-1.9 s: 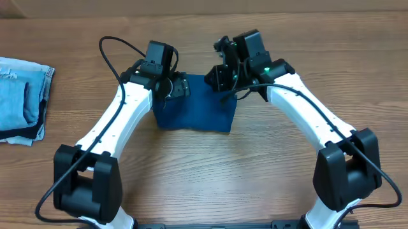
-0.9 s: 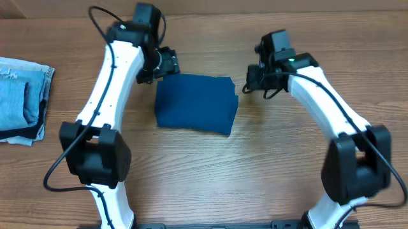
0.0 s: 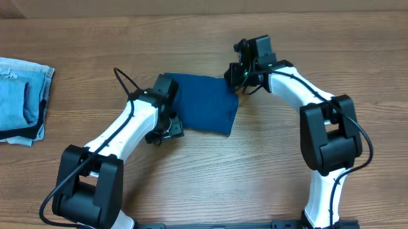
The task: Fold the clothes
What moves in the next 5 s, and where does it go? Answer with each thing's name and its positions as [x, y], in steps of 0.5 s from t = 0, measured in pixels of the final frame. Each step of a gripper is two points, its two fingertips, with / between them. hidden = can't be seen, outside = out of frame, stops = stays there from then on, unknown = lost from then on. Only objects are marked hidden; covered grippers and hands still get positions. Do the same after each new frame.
dark blue folded garment: [198, 104] [201, 106] [193, 108] [184, 110] [184, 111] [190, 109] [182, 101] [137, 70] [51, 67] [12, 86] [14, 101]
robot's left gripper: [158, 139]/[177, 134] [166, 127]/[166, 127] [156, 79]/[157, 79] [122, 99]/[136, 89] [156, 117]/[174, 106] [170, 115]/[180, 108] [169, 102]/[172, 100] [116, 56]/[119, 53] [8, 55]/[11, 51] outside outside
robot's right gripper: [225, 78]/[225, 78] [225, 96]/[225, 96] [206, 127]/[207, 127] [219, 103]/[234, 103] [214, 105]/[238, 105] [214, 104]/[238, 104] [214, 105]/[238, 105] [214, 106]/[239, 106] [217, 111]/[241, 112] stops

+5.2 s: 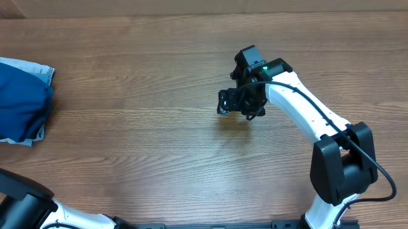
robot's left gripper: outside outside [5, 141]/[12, 117] outside [6, 92]/[6, 92] outside/[0, 91] outside outside outside [29, 145]/[77, 126] [30, 145]/[78, 126]
robot's right gripper: [218, 114]/[243, 114] [218, 114]/[243, 114] [218, 114]/[243, 114] [217, 112]/[242, 112] [217, 115]/[242, 115] [212, 116]/[236, 118] [211, 115]/[234, 116] [213, 121]/[237, 123] [212, 107]/[235, 106] [235, 51]/[270, 45] [239, 54]/[275, 49]

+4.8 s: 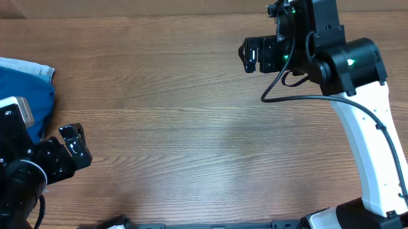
robot's left gripper: [30, 145]/[78, 126] [30, 145]/[78, 126] [30, 145]/[78, 126] [30, 145]/[78, 127] [30, 145]/[78, 127] [30, 145]/[78, 127] [30, 145]/[78, 127] [30, 145]/[78, 127] [32, 124]/[82, 111] [111, 135]/[145, 138] [118, 145]/[150, 148]
robot's right gripper: [239, 53]/[275, 48] [241, 70]/[276, 65] [302, 41]/[349, 33] [333, 89]/[383, 87] [304, 136]/[342, 134] [297, 146]/[333, 144] [287, 150]/[320, 146] stops

